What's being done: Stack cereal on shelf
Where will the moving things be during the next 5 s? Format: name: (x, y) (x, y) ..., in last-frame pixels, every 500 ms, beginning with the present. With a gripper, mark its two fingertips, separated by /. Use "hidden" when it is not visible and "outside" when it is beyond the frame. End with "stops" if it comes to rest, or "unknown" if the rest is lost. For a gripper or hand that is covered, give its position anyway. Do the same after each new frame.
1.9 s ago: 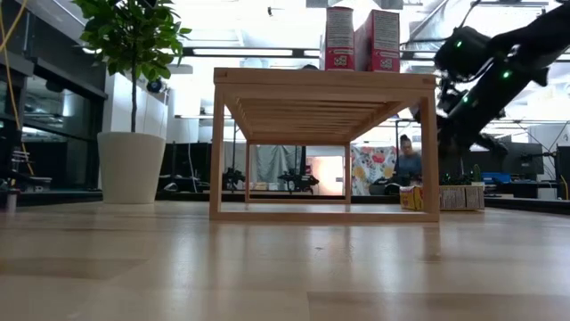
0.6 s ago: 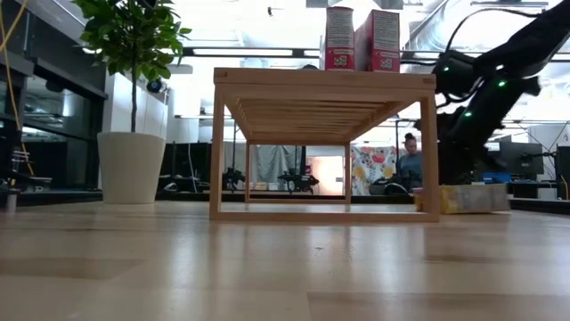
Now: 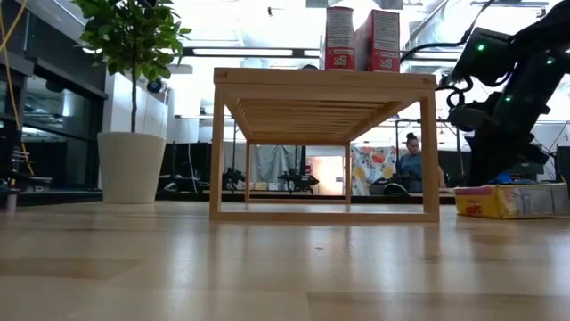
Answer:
yellow cereal box: (511, 202) (547, 205) (564, 207) (566, 208) (566, 208) (505, 209) (487, 210) (483, 210) (482, 210) (514, 176) (532, 153)
robot's right gripper: (473, 190)/(473, 190) (500, 192)/(500, 192) (510, 175)/(510, 175) (567, 138)/(567, 138) outside outside outside (553, 153)/(553, 153) (553, 172)/(553, 172) outside outside

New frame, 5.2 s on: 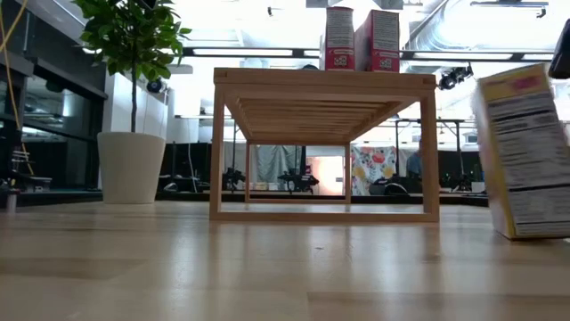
yellow cereal box: (529, 153) (536, 153) (541, 152) (540, 152) (539, 152) (537, 152) (538, 152) (541, 152) (544, 152) (543, 120) hidden
robot's right gripper: outside outside outside (466, 32)/(525, 56) (518, 55)/outside (495, 72)/(568, 77) (479, 84)/(550, 90) (488, 100)/(562, 101) (498, 122)/(568, 121) (542, 82)/(563, 87) outside

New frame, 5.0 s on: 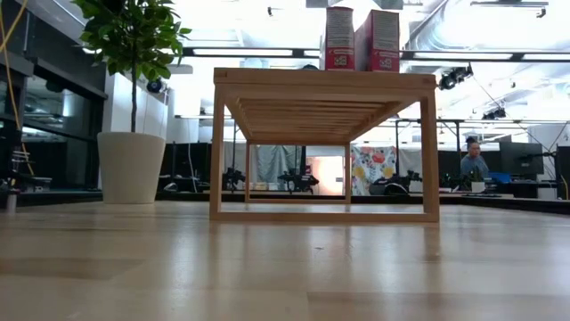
yellow cereal box: hidden (297, 4) (322, 42) (328, 51) (328, 54) (328, 54) hidden hidden hidden hidden hidden
robot's right gripper: outside outside (325, 21)/(333, 26) (324, 48)/(332, 51) (323, 52)/(331, 56) (321, 52)/(334, 57) (315, 49)/(333, 56) (321, 18)/(331, 25) (344, 22)/(344, 23) (344, 26)/(344, 26) (346, 22)/(346, 22)

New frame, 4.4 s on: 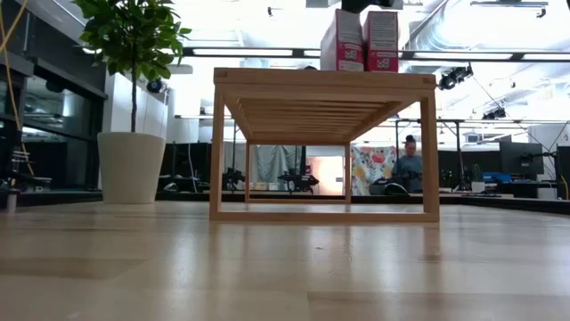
robot's left gripper: outside outside outside outside outside outside outside outside outside outside (206, 13)/(206, 13)
robot's right gripper: (344, 28)/(344, 28) (340, 16)/(340, 16) (356, 30)/(356, 30) (353, 42)/(353, 42) (345, 41)/(345, 41) (337, 45)/(337, 45) (335, 46)/(335, 46) (335, 44)/(335, 44) (335, 37)/(335, 37) (355, 11)/(355, 11) (393, 13)/(393, 13)

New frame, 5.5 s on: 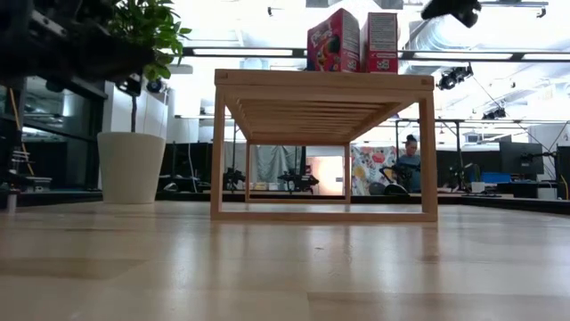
robot's left gripper: (156, 42)/(156, 42) (142, 46)/(142, 46) (150, 54)/(150, 54) (150, 54)/(150, 54) (150, 54)/(150, 54) (150, 54)/(150, 54) (150, 54)/(150, 54) (150, 54)/(150, 54) (143, 37)/(143, 37) (135, 15)/(135, 15) (132, 48)/(132, 48)
robot's right gripper: (420, 17)/(420, 17) (440, 40)/(440, 40) (469, 37)/(469, 37) (487, 54)/(487, 54) (478, 67)/(478, 67) (480, 71)/(480, 71) stops

